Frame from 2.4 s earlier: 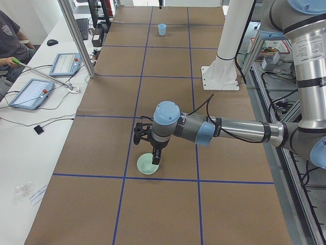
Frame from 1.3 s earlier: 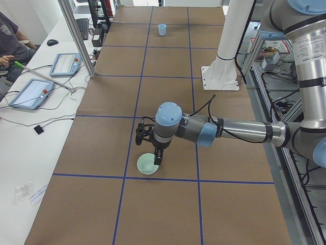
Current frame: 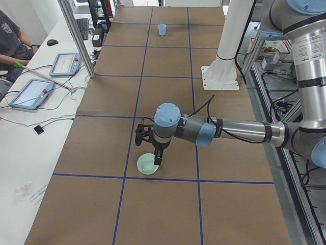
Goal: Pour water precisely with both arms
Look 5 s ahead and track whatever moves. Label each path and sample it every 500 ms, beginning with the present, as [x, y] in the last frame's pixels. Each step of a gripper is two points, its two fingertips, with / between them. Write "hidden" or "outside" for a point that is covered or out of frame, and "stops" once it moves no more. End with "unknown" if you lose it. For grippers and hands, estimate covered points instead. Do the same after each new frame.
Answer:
pale green bowl: [148, 164] [148, 164] [148, 164] [148, 164] [148, 164] [147, 160] [144, 142] [148, 103] [152, 71] stops
robot's left gripper: [156, 162]/[158, 144] [153, 163]/[156, 146] [148, 171]/[151, 155] [145, 178]/[148, 162] [144, 178]/[148, 164] [145, 175]/[147, 169] [142, 141]/[142, 140] [151, 94]/[151, 93] [152, 75]/[152, 75] stops

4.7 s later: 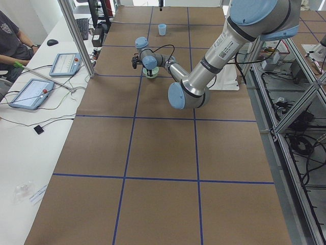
robot's left gripper: [151, 76]/[151, 76] [151, 77]/[151, 77] [150, 75]/[150, 67] [151, 73]/[151, 62] stops
robot's right gripper: [162, 11]/[160, 7] [162, 12]/[161, 8] [162, 13]/[160, 9] [163, 17]/[161, 14] [168, 19]/[164, 16] [170, 23]/[164, 20] [169, 27]/[163, 23] [168, 29]/[163, 26] [167, 30]/[162, 27] [166, 31]/[161, 28] [164, 32]/[160, 29]

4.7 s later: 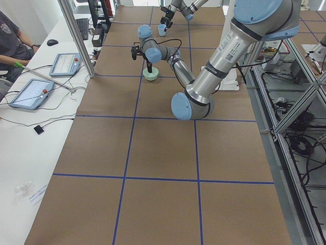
light blue cup: [162, 30] [154, 32] [150, 36] [150, 45] [151, 54] [151, 58] [150, 59] [151, 58] [151, 57] [151, 57] [151, 50]
robot's left gripper: [150, 73]/[150, 62] [150, 74]/[149, 63] [147, 79]/[146, 68] [142, 83]/[141, 72] [137, 97]/[138, 85] [134, 103]/[135, 91] [135, 105]/[136, 93] [137, 109]/[137, 97] stops
robot's right gripper: [166, 32]/[161, 28] [159, 34]/[155, 31] [150, 41]/[146, 37] [154, 54]/[150, 49] [157, 62]/[153, 55] [154, 63]/[149, 57] [156, 62]/[150, 57] [157, 60]/[151, 56] [156, 59]/[150, 55] [156, 59]/[150, 54] [156, 60]/[151, 53]

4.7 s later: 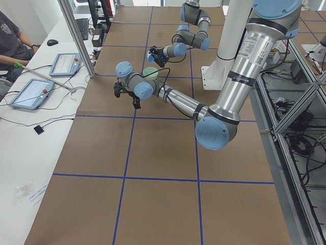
light blue cup: [151, 57] [150, 45] [149, 33] [150, 32] [151, 31] [153, 30] [154, 32] [156, 33] stops
robot's left gripper: [139, 108]/[140, 95] [137, 106]/[138, 93] [137, 100]/[138, 87] [137, 98]/[138, 85] [138, 98]/[138, 85] [138, 97]/[138, 84] [138, 96]/[138, 83] [138, 95]/[138, 83] [139, 95]/[139, 82] [142, 94]/[142, 82] [151, 85]/[150, 74]
robot's right gripper: [157, 60]/[151, 54] [155, 56]/[151, 49] [153, 39]/[151, 33] [155, 34]/[154, 29] [155, 33]/[155, 29] [154, 32]/[155, 29] [155, 34]/[157, 31] [156, 34]/[158, 30] [161, 29]/[162, 25] [165, 25]/[166, 21] [165, 18]/[164, 14]

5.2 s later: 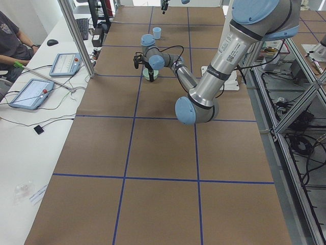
pale green bowl: [150, 74] [150, 74] [150, 74] [148, 79] [148, 97] [151, 122] [152, 136] [153, 142] stops
robot's left gripper: [152, 82]/[151, 72] [153, 80]/[152, 71] [152, 81]/[152, 76] [148, 77]/[148, 77] [148, 105]/[148, 105] [151, 134]/[151, 134] [150, 146]/[150, 146] [144, 152]/[147, 140] [132, 152]/[138, 136] [138, 164]/[142, 147] [141, 165]/[145, 148]
robot's right gripper: [164, 15]/[163, 11] [162, 8]/[160, 4] [160, 4]/[158, 1] [160, 4]/[158, 1] [159, 4]/[157, 0] [159, 4]/[157, 0] [159, 3]/outside [159, 4]/outside [159, 6]/[157, 2] stops

